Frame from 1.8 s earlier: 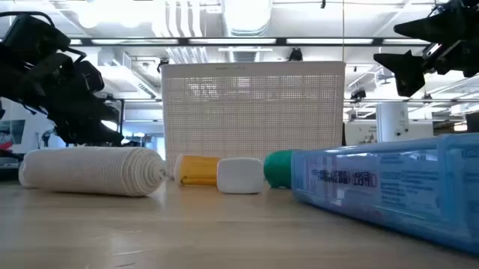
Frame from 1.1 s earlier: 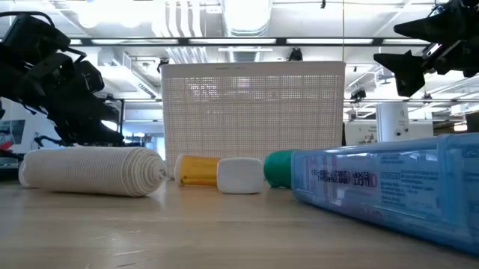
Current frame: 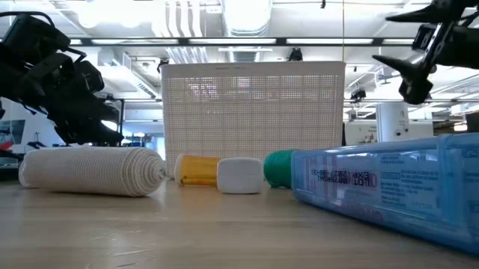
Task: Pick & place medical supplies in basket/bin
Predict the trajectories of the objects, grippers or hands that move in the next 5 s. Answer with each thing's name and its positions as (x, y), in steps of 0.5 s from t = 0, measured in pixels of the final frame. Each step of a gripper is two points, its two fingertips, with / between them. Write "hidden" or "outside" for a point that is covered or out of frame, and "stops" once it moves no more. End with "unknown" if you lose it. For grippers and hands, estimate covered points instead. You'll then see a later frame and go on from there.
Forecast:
robot's left gripper: (119, 146)/(114, 131) (126, 140)/(117, 135) (128, 136)/(123, 122) (122, 145)/(129, 119) stops
robot's right gripper: (383, 25)/(372, 59) (393, 11)/(383, 47) (437, 50)/(453, 89) outside (431, 67)/(436, 89) (425, 132)/(411, 132) (425, 156)/(404, 149) (418, 160)/(394, 149) (417, 173)/(391, 160) (422, 187)/(399, 176) (419, 183)/(411, 180)

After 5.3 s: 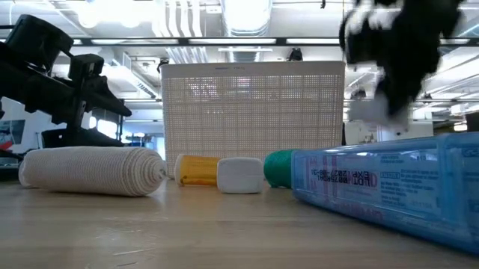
white gauze roll: hidden hidden hidden hidden hidden hidden hidden hidden hidden (332, 4) (300, 36)
robot's right gripper: (383, 108)/(381, 117) outside/(299, 4) (282, 55)/(299, 64) (341, 35)/(357, 49) (407, 118)/(426, 123) (375, 152)/(396, 152) (354, 164)/(365, 159) (353, 183)/(364, 178) (369, 177)/(375, 177) (351, 66)/(355, 86) (274, 15)/(279, 30)

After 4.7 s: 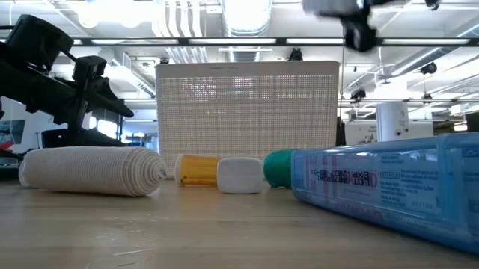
white gauze roll: (332, 4) (278, 57) hidden hidden hidden hidden hidden hidden hidden hidden hidden
white gauze roll: (45, 172) (45, 172) (45, 172) (45, 172) (45, 172) (43, 172) (42, 172) (93, 97) (170, 30) hidden hidden
robot's left gripper: (124, 144)/(134, 119) (125, 143)/(134, 118) (122, 139)/(132, 110) (68, 133)/(91, 121) (46, 149)/(67, 148) (46, 169)/(67, 169) (47, 178)/(62, 178) (89, 113)/(101, 109) (185, 11)/(192, 3) (212, 73)/(222, 70) (163, 67)/(179, 62)
robot's right gripper: outside/(312, 10) (265, 59)/(275, 69) (251, 70)/(264, 74) (261, 50)/(276, 55) (264, 59)/(278, 63) (264, 60)/(279, 63) (267, 61)/(281, 65) (265, 60)/(278, 63) (264, 53)/(275, 56) (278, 46)/(291, 51) (280, 50)/(295, 54)

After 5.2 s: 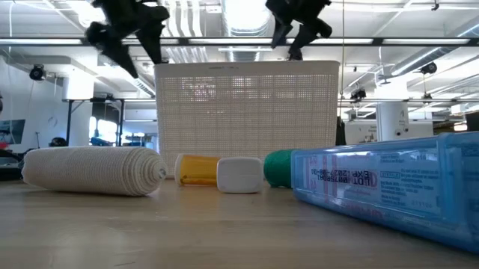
white mesh basket: (247, 120) (219, 115) (218, 115) (239, 117) (246, 118) (253, 120) stops
robot's left gripper: (137, 75)/(159, 67) (110, 99)/(137, 86) (130, 82)/(154, 71) (157, 75)/(178, 62) (168, 88)/(189, 77) (164, 77)/(184, 67) (110, 88)/(133, 71) (106, 144)/(133, 135) (108, 172)/(132, 169) (110, 181)/(121, 181) (132, 108)/(134, 107)
robot's right gripper: (272, 47)/(288, 53) (267, 45)/(283, 51) (268, 46)/(284, 52) (271, 49)/(287, 54) (277, 51)/(292, 56) (279, 52)/(294, 56) (279, 52)/(295, 56) (283, 52)/(300, 57) (289, 48)/(308, 53) (291, 49)/(310, 53) (293, 46)/(310, 50)

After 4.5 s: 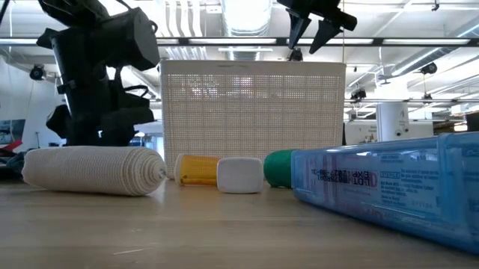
beige elastic bandage roll: (95, 171) (95, 171) (95, 171) (95, 171) (95, 171) (95, 171) (95, 171) (95, 171) (74, 104) hidden hidden
robot's left gripper: (110, 181)/(121, 181) (132, 108)/(134, 107) (188, 6)/(190, 3) (191, 29)/(201, 14) (69, 43)/(61, 20) (101, 109)/(65, 97) (108, 136)/(65, 133) (94, 183)/(48, 194) (64, 159)/(48, 161) outside (224, 54)/(229, 48)
robot's right gripper: (291, 49)/(310, 53) (293, 46)/(310, 50) (298, 36)/(315, 41) (304, 36)/(321, 41) (305, 36)/(320, 40) (305, 35)/(320, 39) (305, 34)/(319, 39) (305, 34)/(319, 39) (305, 34)/(319, 39) (305, 34)/(319, 38) (307, 11)/(323, 17)

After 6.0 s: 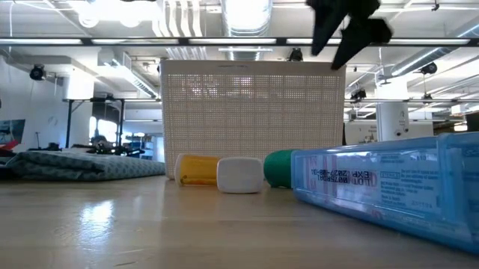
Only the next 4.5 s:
green bandage roll: (284, 169) (284, 169) (284, 169) (283, 169) (272, 141) (255, 70) (264, 16) hidden hidden hidden
robot's left gripper: outside (116, 45)/(115, 6) (119, 67)/(118, 30) (120, 66)/(120, 29) (123, 66)/(123, 30) (123, 66)/(123, 30) (122, 66)/(122, 30) (101, 81)/(89, 50) outside outside
robot's right gripper: (313, 57)/(331, 70) (299, 111)/(314, 118) (291, 148)/(308, 145) (274, 181)/(296, 175) (270, 175)/(283, 174) (240, 44)/(247, 48) (249, 17)/(265, 26) (242, 12)/(262, 23) (252, 26)/(271, 35) (252, 27)/(271, 35)

